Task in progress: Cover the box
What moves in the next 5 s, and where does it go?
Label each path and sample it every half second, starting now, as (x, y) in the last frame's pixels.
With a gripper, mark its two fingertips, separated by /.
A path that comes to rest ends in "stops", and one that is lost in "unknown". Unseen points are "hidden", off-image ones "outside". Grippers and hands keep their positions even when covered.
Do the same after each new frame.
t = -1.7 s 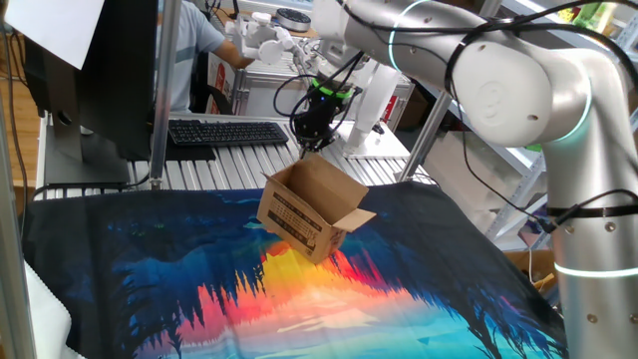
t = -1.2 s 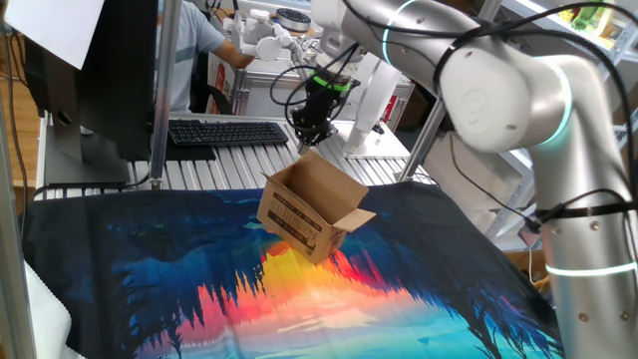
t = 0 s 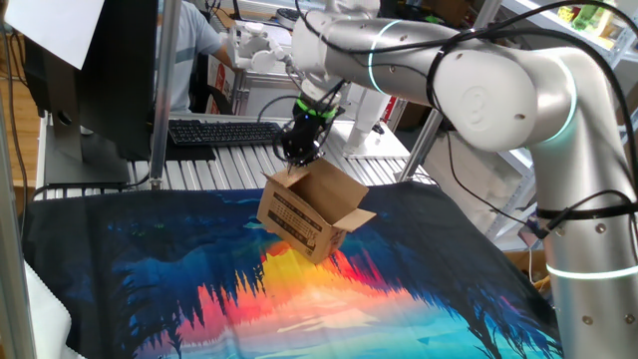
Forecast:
gripper: (291, 172)/(291, 172) (294, 177)/(294, 177) (292, 180)/(292, 180) (296, 174)/(296, 174) (306, 159)/(312, 163) (316, 156)/(321, 159) (323, 156)/(323, 156) (326, 162)/(328, 163) (329, 160)/(336, 163) stops

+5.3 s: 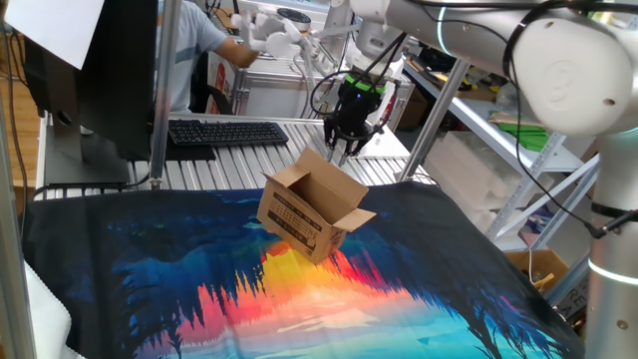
gripper: (331, 162)/(339, 165) (332, 162)/(339, 165) (331, 164)/(339, 167) (335, 167)/(351, 172) (350, 181)/(367, 186) (365, 199)/(382, 204) (370, 210)/(386, 214) (377, 220)/(385, 222) (377, 224)/(381, 225) (374, 230)/(374, 230) (372, 228)/(372, 228)

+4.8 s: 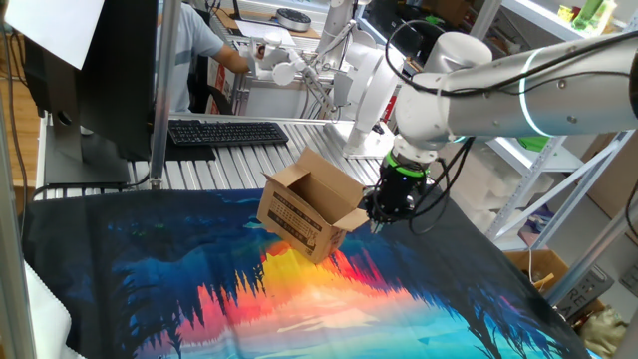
gripper: (374, 231)/(374, 231) (368, 223)/(368, 223) (358, 204)/(358, 204) (349, 199)/(349, 199) (344, 204)/(344, 204) (338, 214)/(338, 214) (334, 218)/(334, 218) (333, 208)/(333, 208) (333, 187)/(341, 190) (336, 179)/(344, 182) (345, 173)/(353, 175)

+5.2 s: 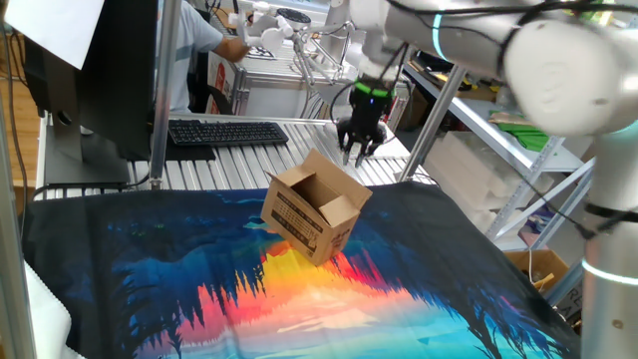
gripper: (348, 160)/(355, 162) (352, 159)/(360, 161) (355, 162)/(363, 164) (353, 171)/(353, 171) (346, 172)/(346, 172) (338, 174)/(338, 174) (332, 187)/(332, 187) (335, 176)/(335, 176) (336, 168)/(336, 168) stops

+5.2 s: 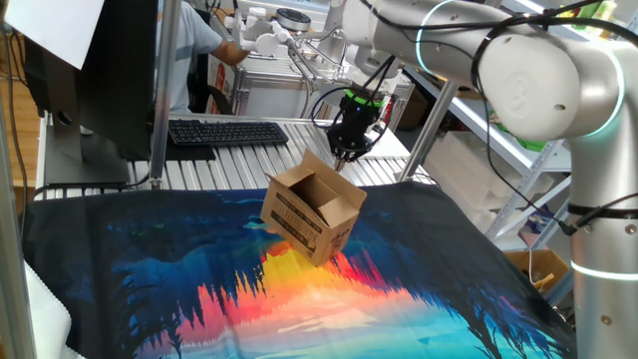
gripper: (338, 169)/(338, 169) (335, 168)/(335, 168) (333, 174)/(333, 174) (328, 176)/(328, 176) (322, 185)/(322, 185) (319, 180)/(319, 180) (325, 168)/(325, 168) (334, 165)/(334, 165) (340, 165)/(340, 165) (338, 167)/(338, 167) (335, 172)/(335, 172)

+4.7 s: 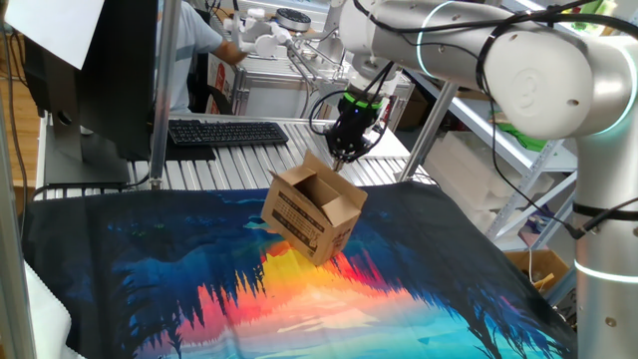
gripper: (337, 170)/(337, 170) (334, 173)/(334, 173) (334, 176)/(334, 176) (335, 169)/(335, 169) (336, 171)/(336, 171) (334, 169)/(334, 169) (331, 176)/(331, 176) (329, 179)/(329, 179) (328, 180)/(328, 180) (325, 187)/(325, 187) (323, 194)/(323, 194)

